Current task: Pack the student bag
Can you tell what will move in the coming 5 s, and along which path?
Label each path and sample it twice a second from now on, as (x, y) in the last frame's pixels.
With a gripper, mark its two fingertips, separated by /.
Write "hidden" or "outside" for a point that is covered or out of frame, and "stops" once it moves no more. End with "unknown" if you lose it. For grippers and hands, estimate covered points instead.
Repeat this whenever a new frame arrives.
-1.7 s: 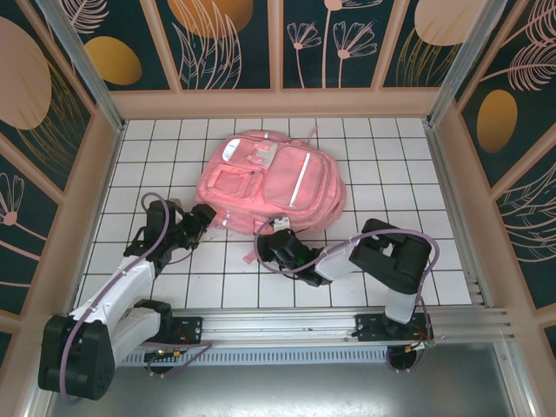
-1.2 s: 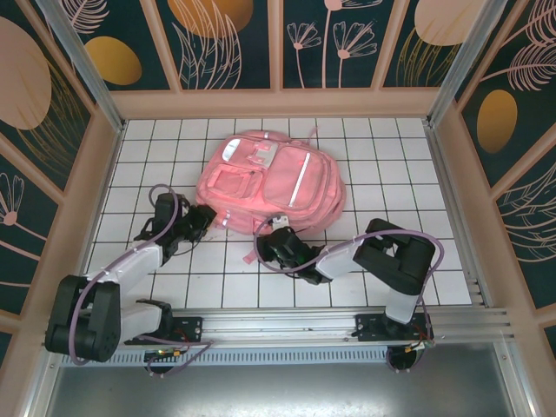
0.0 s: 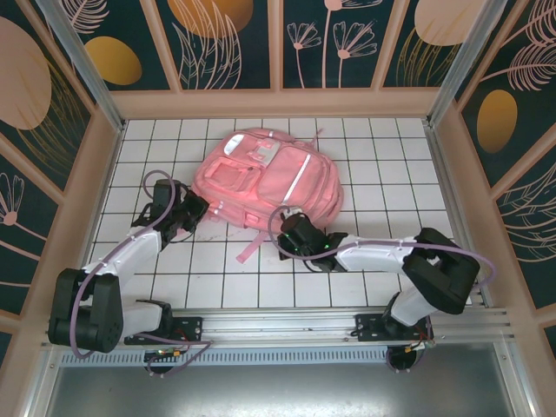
pink backpack: (268, 181) (274, 178) (280, 176) (282, 176) (282, 176) (282, 176) (282, 176) (282, 177) (278, 178) (263, 181) (262, 181)
robot's left gripper: (205, 205)/(205, 205) (201, 199)/(201, 199) (206, 165)/(213, 156) (202, 181)/(213, 168) (225, 214)/(235, 201) (238, 211)/(243, 205) (238, 209)/(239, 209) (238, 210)/(238, 210) (228, 206)/(228, 206) (187, 196)/(199, 184) (206, 223)/(215, 210)
robot's right gripper: (282, 239)/(283, 239) (318, 226)/(319, 226) (297, 236)/(297, 236) (263, 234)/(264, 234) (258, 235)/(258, 235) (256, 235)/(257, 235) (260, 234)/(261, 234) (295, 231)/(296, 231) (293, 235)/(294, 235) (227, 231)/(228, 230) (227, 231)/(228, 231)

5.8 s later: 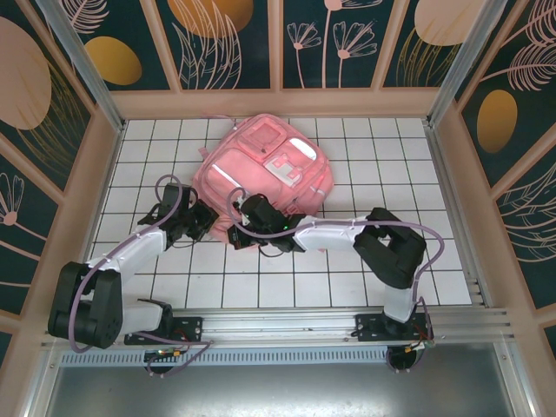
pink backpack: (261, 181) (262, 181) (262, 181) (261, 181) (262, 181) (265, 184) (277, 199) stops
robot's left gripper: (216, 218)/(216, 217) (217, 219)/(217, 218) (215, 218)/(216, 217) (214, 217)/(215, 217) (214, 218)/(215, 218) (225, 222)/(226, 222) (274, 253)/(281, 252) (280, 251)/(298, 250) (228, 182)/(257, 180) (143, 195)/(175, 185) (138, 202)/(168, 192)
robot's right gripper: (230, 236)/(230, 236) (250, 242)/(251, 241) (280, 238)/(280, 238) (298, 231)/(299, 230) (308, 224)/(309, 224) (308, 216)/(325, 216) (331, 199)/(353, 201) (329, 204)/(358, 206) (346, 179)/(378, 185) (384, 176)/(414, 185) (384, 194)/(413, 203)

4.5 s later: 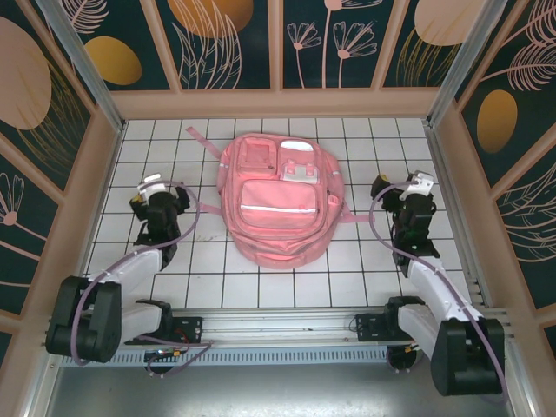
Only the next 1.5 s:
robot's right gripper: (384, 176)/(414, 186) (384, 194)/(412, 203) (376, 185)/(405, 189) (376, 185)/(405, 189)

